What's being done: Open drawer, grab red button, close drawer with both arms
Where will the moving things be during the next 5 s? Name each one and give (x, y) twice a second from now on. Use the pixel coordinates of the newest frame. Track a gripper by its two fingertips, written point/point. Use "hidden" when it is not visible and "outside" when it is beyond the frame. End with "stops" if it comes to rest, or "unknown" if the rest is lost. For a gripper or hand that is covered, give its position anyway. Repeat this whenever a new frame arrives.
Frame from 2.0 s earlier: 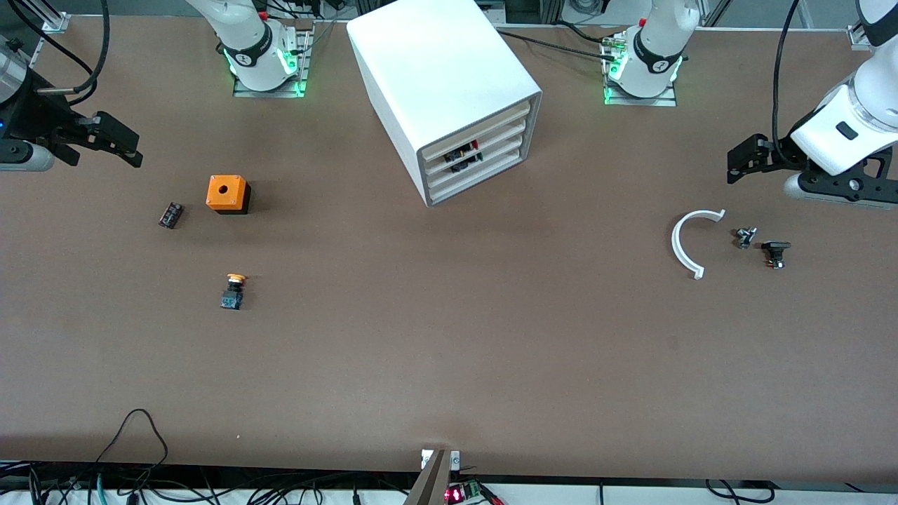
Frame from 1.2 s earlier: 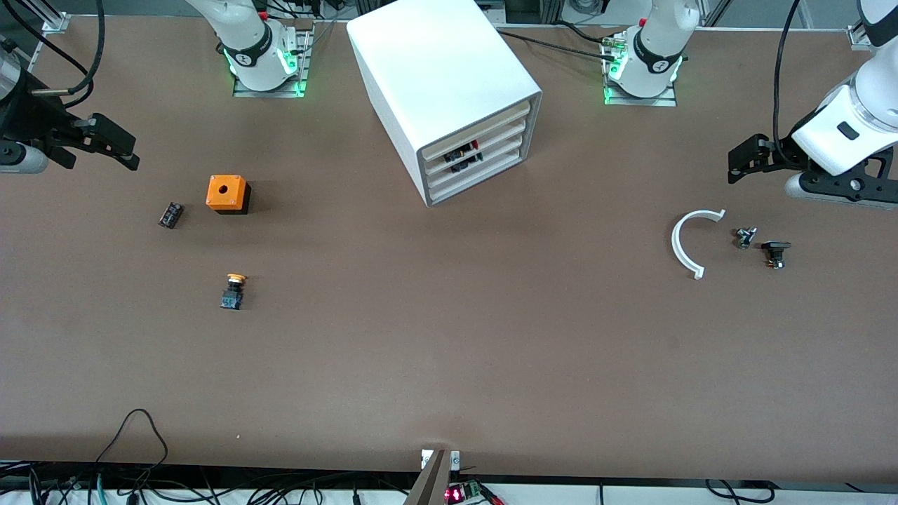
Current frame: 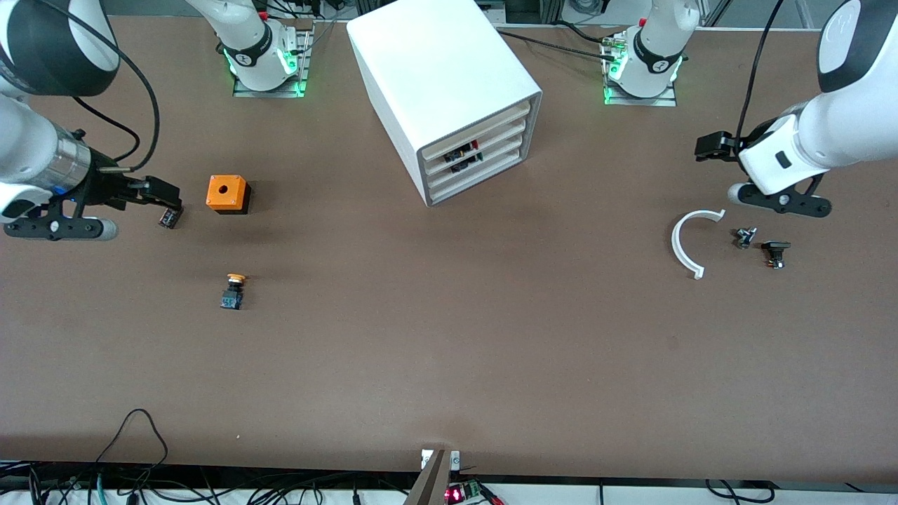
white drawer: (459, 116) (459, 116) (459, 116) (459, 116) (459, 116) (459, 116) (459, 116) (477, 146) (492, 173) stops
red push button: (460, 151) (460, 151) (460, 151) (460, 151) (460, 151) (460, 151) (460, 151) (479, 181) (495, 208) stops
robot's left gripper: (700, 156)/(750, 165) (646, 149)/(681, 170) (585, 172)/(604, 196) (542, 156)/(552, 181) (517, 146)/(520, 166) (497, 137)/(498, 148) (490, 133)/(490, 136) (507, 161)/(508, 164) (528, 192)/(529, 196) (540, 193)/(544, 210) (570, 188)/(588, 204)
robot's right gripper: (125, 204)/(176, 206) (160, 210)/(206, 218) (205, 208)/(248, 223) (233, 206)/(270, 229) (273, 208)/(304, 239) (300, 205)/(324, 243) (331, 208)/(348, 251) (383, 206)/(394, 251) (438, 203)/(448, 246) (471, 205)/(482, 242) (479, 201)/(494, 234)

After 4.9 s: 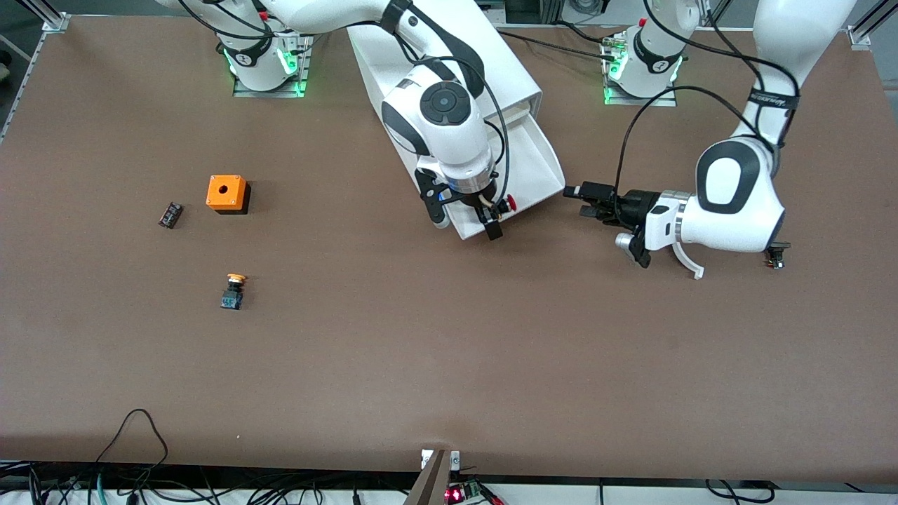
white drawer: (492, 173) (492, 173) (492, 173) (492, 173) (492, 173) (492, 173) (492, 172) (484, 160) (469, 134) (459, 116) (459, 116)
red push button: (495, 208) (495, 208) (494, 205) (469, 212) (391, 243) (297, 277) (263, 295) (271, 296) stops
robot's left gripper: (564, 192)/(579, 210) (594, 178)/(625, 184) (626, 191)/(669, 184) (652, 197)/(699, 189) (622, 241)/(664, 230) (542, 250)/(578, 234) (515, 236)/(549, 219) (496, 213)/(530, 198) (472, 184)/(507, 171) (466, 170)/(500, 156) (465, 165)/(499, 150)
robot's right gripper: (479, 201)/(494, 235) (484, 199)/(499, 227) (489, 205)/(497, 219) (467, 203)/(480, 215) (376, 247)/(394, 254) (282, 285)/(301, 285) (252, 300)/(269, 299) (262, 299)/(278, 299) (243, 308)/(273, 308) (192, 292)/(236, 290) (140, 244)/(190, 243)

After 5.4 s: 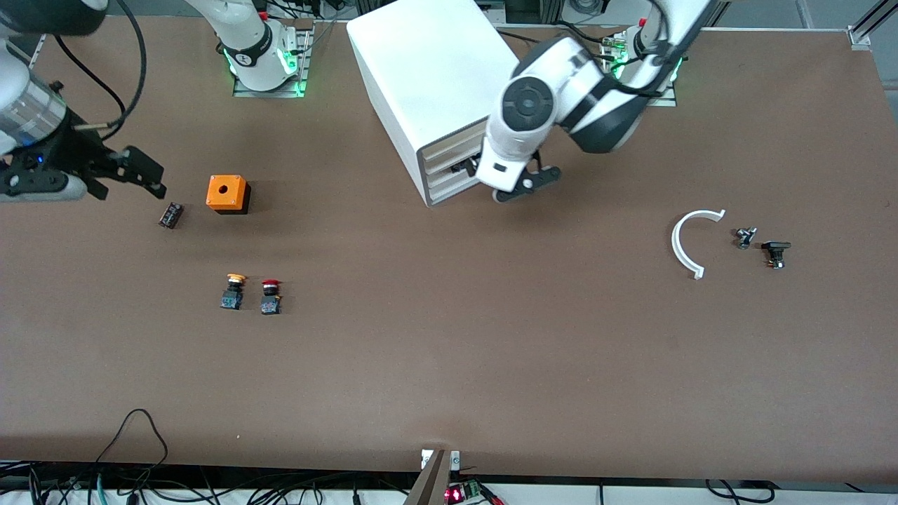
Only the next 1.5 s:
robot's left gripper: (481, 170)/(519, 154) (586, 210)/(633, 206) (669, 213)/(722, 223) (736, 193)/(792, 209)
robot's right gripper: (107, 196)/(161, 195) (98, 160)/(152, 162) (93, 158)/(147, 162) (81, 158)/(137, 163)

